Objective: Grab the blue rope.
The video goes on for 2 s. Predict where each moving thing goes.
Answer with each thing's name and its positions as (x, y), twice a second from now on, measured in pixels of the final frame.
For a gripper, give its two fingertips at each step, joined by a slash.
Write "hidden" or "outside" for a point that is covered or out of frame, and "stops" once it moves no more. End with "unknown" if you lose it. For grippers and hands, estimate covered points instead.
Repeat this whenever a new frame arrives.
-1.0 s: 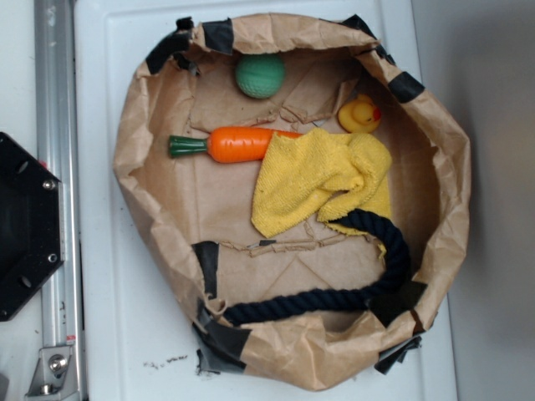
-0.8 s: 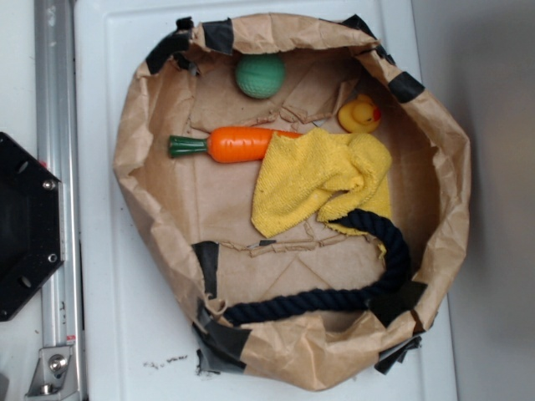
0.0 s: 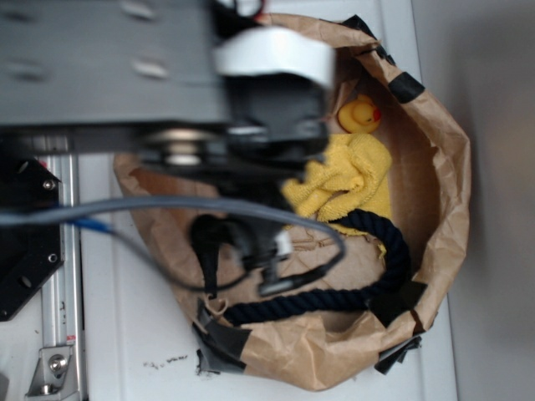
dark blue rope: (343, 280) (343, 280) (343, 280) (335, 266) (331, 257)
black robot gripper: (242, 138)/(238, 217) (311, 214)/(303, 290) (333, 263)/(323, 326) (306, 251)/(301, 289) (289, 244)/(288, 267)

